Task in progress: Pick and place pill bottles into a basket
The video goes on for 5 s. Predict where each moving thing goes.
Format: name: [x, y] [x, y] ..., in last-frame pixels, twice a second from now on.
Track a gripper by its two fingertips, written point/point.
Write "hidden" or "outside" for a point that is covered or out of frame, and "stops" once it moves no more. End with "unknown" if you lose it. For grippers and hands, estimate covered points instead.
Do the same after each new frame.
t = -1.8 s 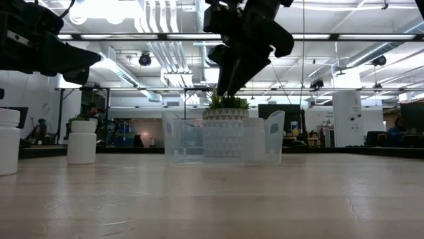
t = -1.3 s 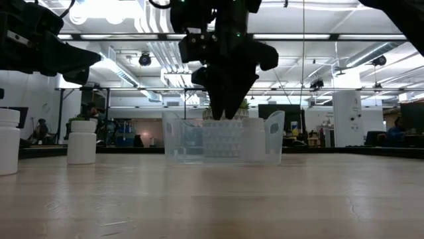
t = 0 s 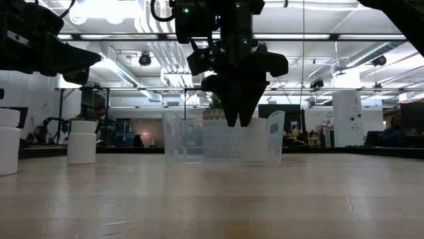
robot's right gripper: [244, 126]/[234, 126] [249, 126]/[238, 125] [236, 115]/[223, 118] [264, 47]/[244, 58] [375, 13]/[338, 33] outside outside outside outside outside outside

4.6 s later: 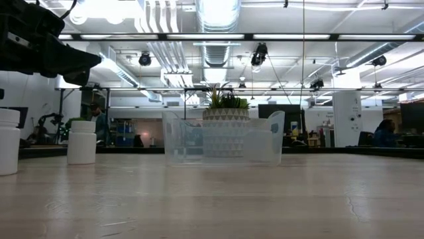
white pill bottle: hidden hidden [409, 103] [289, 71] [245, 63] [229, 90] [225, 119] [229, 138] stops
robot's right gripper: outside outside outside/[393, 90] [295, 58]/[282, 64] [251, 50]/[244, 56] [232, 76]/[227, 80] [229, 108]/[224, 110] [235, 127]/[230, 128] [233, 132]/[228, 133] [236, 127]/[226, 128] [218, 48]/[209, 58]

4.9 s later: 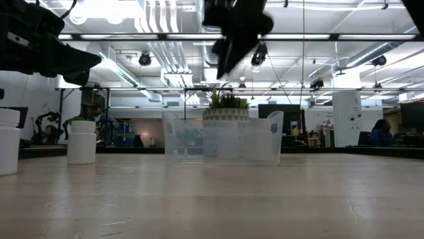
robot's left gripper: [97, 64]/[97, 64] [97, 64]/[97, 64] [97, 64]/[97, 64] [97, 64]/[97, 64] [97, 64]/[97, 64] [97, 64]/[97, 64] [97, 65]/[97, 65] [97, 65]/[97, 65] [98, 63]/[98, 63] [102, 35]/[101, 35] [111, 21]/[106, 16]
robot's right gripper: [227, 75]/[219, 80] [239, 13]/[228, 26] outside [326, 21]/[314, 31] [331, 38]/[331, 38] [332, 49]/[332, 49] [332, 58]/[332, 58] [332, 53]/[332, 53] [332, 44]/[332, 44] stops

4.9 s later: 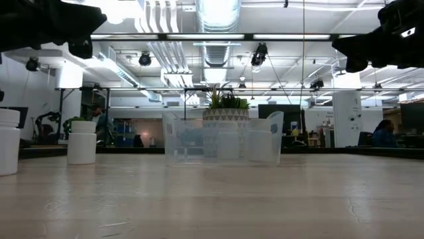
white pill bottle: [82, 143] [82, 143] [82, 143] [82, 143] [82, 143] [82, 143] [82, 143] [82, 143] [85, 138] [91, 126] [118, 103]
robot's left gripper: [107, 21]/[104, 18] [124, 27]/[119, 20] [135, 33]/[131, 27] [137, 39]/[129, 29] [127, 70]/[114, 65] [125, 93]/[110, 91] [115, 125]/[97, 126] [101, 130]/[82, 131] [100, 130]/[83, 131] [97, 122]/[87, 122] [129, 85]/[120, 83]

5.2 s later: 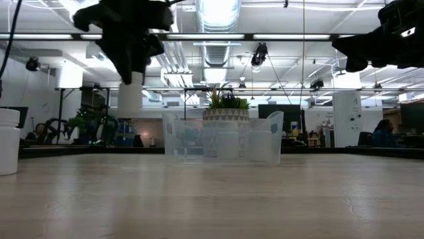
white pill bottle: [131, 95] [170, 68] [186, 96] [197, 116] [197, 126] [195, 140] stops
robot's left gripper: [141, 84]/[132, 83] [177, 61]/[169, 60] [192, 86]/[185, 86] [204, 108]/[197, 109] [204, 114]/[197, 116] [201, 130]/[195, 133] [202, 128]/[195, 133] [203, 128]/[194, 134] [205, 118]/[197, 124] [200, 67]/[190, 67] [138, 16]/outside

